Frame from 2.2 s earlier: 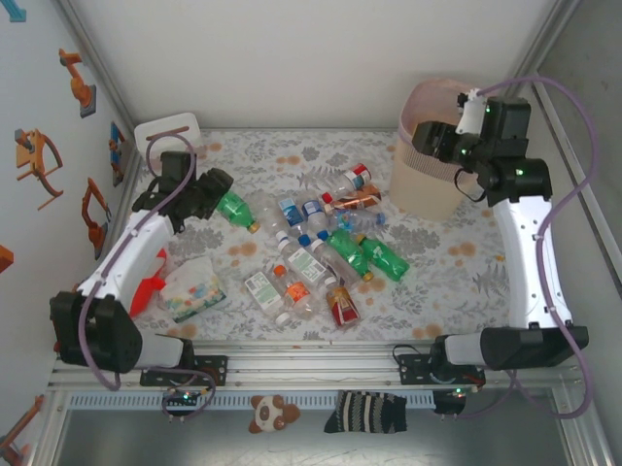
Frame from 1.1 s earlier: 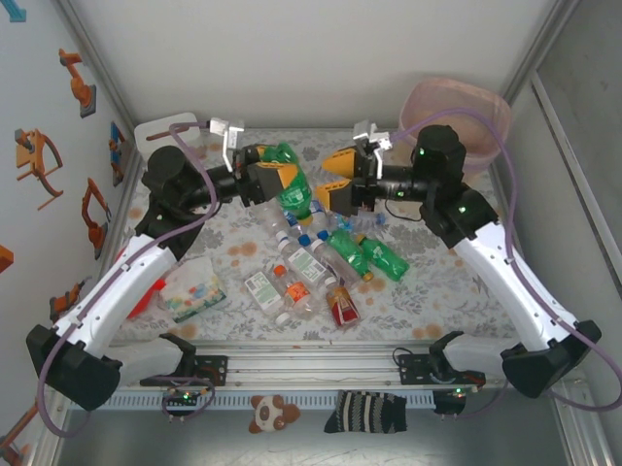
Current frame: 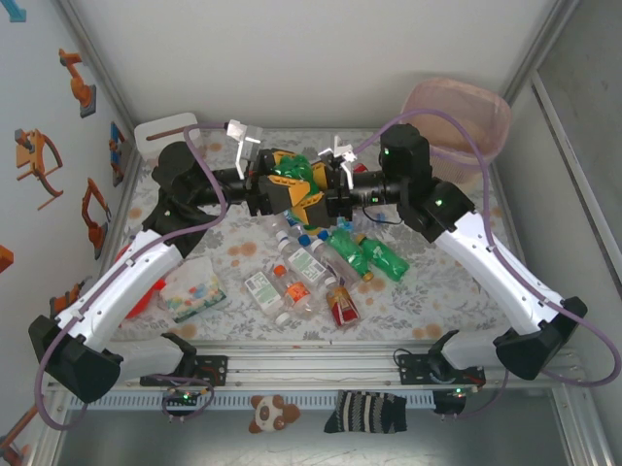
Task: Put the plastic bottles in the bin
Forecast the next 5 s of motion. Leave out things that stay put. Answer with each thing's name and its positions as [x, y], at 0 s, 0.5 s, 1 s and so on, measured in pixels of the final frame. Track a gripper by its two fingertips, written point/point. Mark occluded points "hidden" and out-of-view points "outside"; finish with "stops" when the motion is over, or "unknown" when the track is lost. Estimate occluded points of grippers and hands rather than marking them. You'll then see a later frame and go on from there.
green bottle with yellow cap: [299, 188] [303, 181] [331, 148] [398, 98] [441, 88] [437, 108] [434, 128] hidden hidden hidden [447, 148]
robot's left gripper: [308, 168]/[308, 186] [306, 165]/[307, 189] [280, 163]/[290, 191] [272, 169]/[286, 194] [271, 173]/[287, 196] [270, 179]/[286, 201] [270, 181]/[286, 202] [269, 180]/[286, 199] [269, 179]/[286, 198] [264, 183]/[284, 199] [251, 188]/[276, 196]
robot's right gripper: [293, 209]/[296, 188] [293, 204]/[297, 186] [310, 167]/[322, 152] [387, 98]/[408, 93] [446, 85]/[466, 90] [454, 112]/[460, 129] [451, 131]/[447, 147] [450, 126]/[442, 148] [454, 121]/[443, 149] [461, 101]/[459, 131] [446, 98]/[470, 113]

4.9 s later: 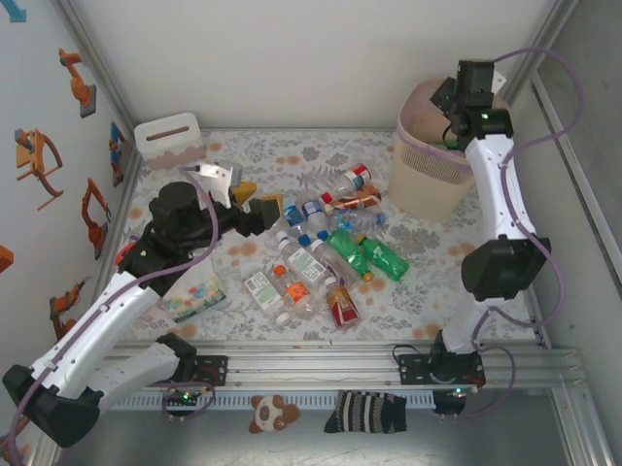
clear square bottle with white and green label: [265, 294] [265, 294] [265, 294] [265, 294] [265, 294] [262, 290] [255, 278] [268, 242] [289, 208] [297, 207] [297, 208]
robot's left gripper: [254, 186]/[278, 197] [233, 209]/[260, 202] [225, 258]/[249, 240] [233, 281]/[259, 261] [241, 289]/[263, 272] [241, 288]/[259, 274] [233, 268]/[252, 254] [248, 216]/[266, 213] [283, 175]/[291, 192] [294, 178]/[296, 202] [294, 179]/[296, 203]
robot's right gripper: [446, 95]/[468, 113] [448, 114]/[475, 124] [447, 134]/[474, 144] [444, 137]/[470, 147] [442, 137]/[468, 147] [440, 138]/[466, 147] [429, 137]/[453, 145] [386, 137]/[401, 137] [347, 181]/[351, 159] [316, 217]/[314, 181] [299, 231]/[295, 204]

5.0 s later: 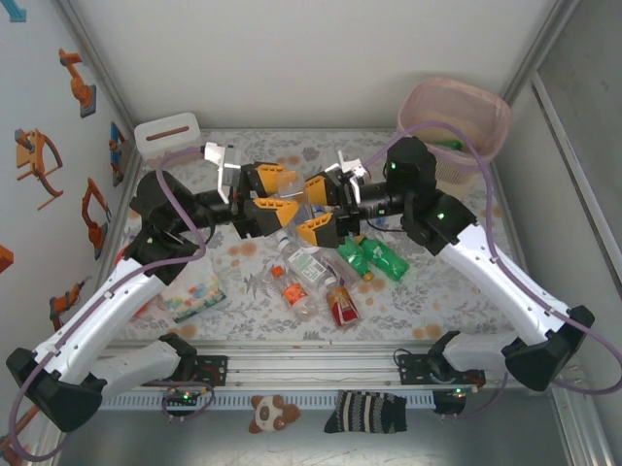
clear square bottle with white and green label: [297, 208] [297, 208] [320, 178] [383, 125] [446, 88] [443, 121] hidden hidden hidden hidden hidden
robot's left gripper: [294, 179]/[296, 203] [294, 179]/[295, 204] [267, 171]/[278, 203] [264, 175]/[279, 202] [269, 178]/[284, 203] [271, 183]/[288, 204] [274, 186]/[291, 205] [275, 190]/[293, 207] [273, 192]/[293, 205] [259, 198]/[284, 195] [245, 204]/[267, 191]
robot's right gripper: [299, 231]/[295, 204] [298, 229]/[295, 206] [307, 201]/[312, 180] [371, 121]/[391, 112] [439, 78]/[464, 83] [433, 107]/[453, 117] [416, 131]/[433, 143] [415, 136]/[434, 151] [426, 118]/[447, 135] [447, 105]/[472, 121] [450, 125]/[477, 141]

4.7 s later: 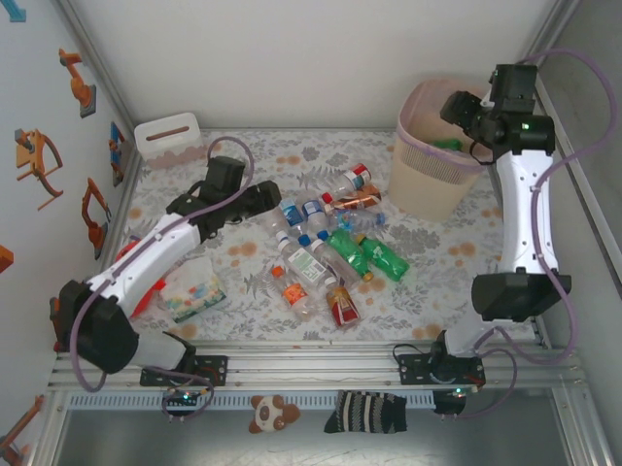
clear unlabelled bottle with white cap: [269, 214] [269, 214] [269, 214] [267, 214] [262, 213] [265, 197] [275, 182] [288, 183] [290, 183] [291, 182] [294, 176]
robot's left gripper: [250, 203]/[273, 194] [243, 206]/[262, 192] [248, 212]/[266, 196] [251, 215]/[265, 202] [248, 213]/[261, 200] [244, 186]/[257, 175] [268, 153]/[277, 153] [289, 150]/[293, 161] [296, 153]/[296, 168] [296, 153]/[296, 168] [282, 147]/[289, 171]
robot's right gripper: [451, 112]/[477, 128] [450, 131]/[477, 147] [452, 129]/[480, 144] [452, 129]/[479, 144] [451, 130]/[477, 144] [423, 135]/[442, 143] [363, 158]/[375, 151] [317, 189]/[323, 165] [288, 205]/[292, 181] [285, 199]/[287, 181] [285, 193]/[288, 178]

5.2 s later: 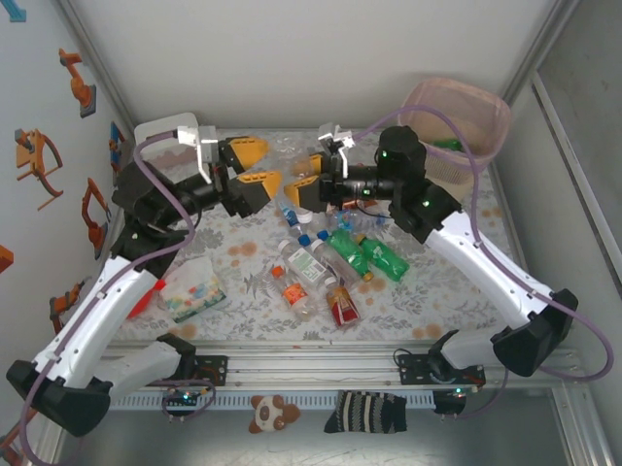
clear unlabelled bottle with white cap: [295, 174] [356, 133] [431, 99] hidden hidden hidden hidden hidden hidden hidden hidden
robot's left gripper: [267, 147]/[278, 174] [262, 157]/[277, 181] [263, 161]/[279, 183] [263, 164]/[279, 184] [267, 168]/[283, 185] [270, 175]/[287, 188] [264, 185]/[285, 190] [260, 195]/[285, 194] [260, 201]/[284, 192] [271, 204]/[292, 193] [276, 211]/[293, 201]
robot's right gripper: [287, 190]/[291, 175] [335, 142]/[350, 136] [423, 99]/[441, 103] [451, 105]/[469, 112] [442, 137]/[458, 144] [432, 153]/[452, 162] [439, 138]/[465, 151] [459, 110]/[489, 125] [472, 114]/[503, 131] stops

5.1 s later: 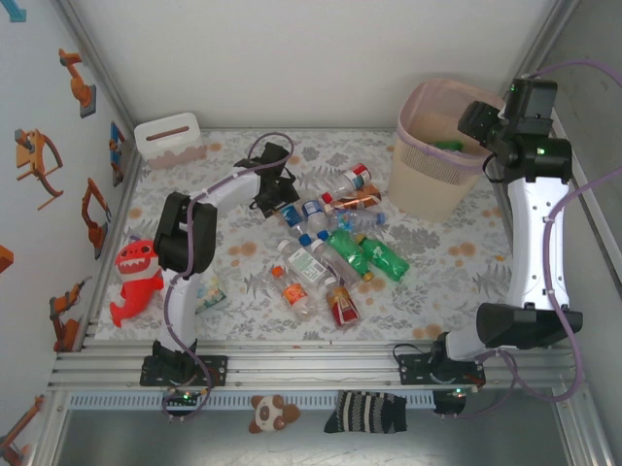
clear bottle with blue and red label and blue cap: [293, 217] [290, 219] [283, 207] [282, 189] [285, 168] [302, 171] [302, 177] [301, 176] [307, 168] [352, 142] [408, 111]
robot's left gripper: [276, 211]/[292, 201] [277, 214]/[293, 205] [269, 205]/[283, 196] [267, 168]/[280, 161] [279, 140]/[290, 141] [303, 141]/[307, 151] [309, 145]/[311, 158] [307, 144]/[308, 158] [293, 140]/[300, 162] [267, 150]/[282, 168] [266, 162]/[282, 178]
robot's right gripper: [472, 119]/[501, 134] [472, 119]/[502, 134] [473, 120]/[502, 136] [447, 124]/[472, 132] [390, 141]/[404, 134] [324, 175]/[331, 153] [302, 194]/[303, 172] [299, 192]/[300, 175] [301, 184]/[304, 170] [354, 144]/[365, 132] [405, 118]/[420, 107]

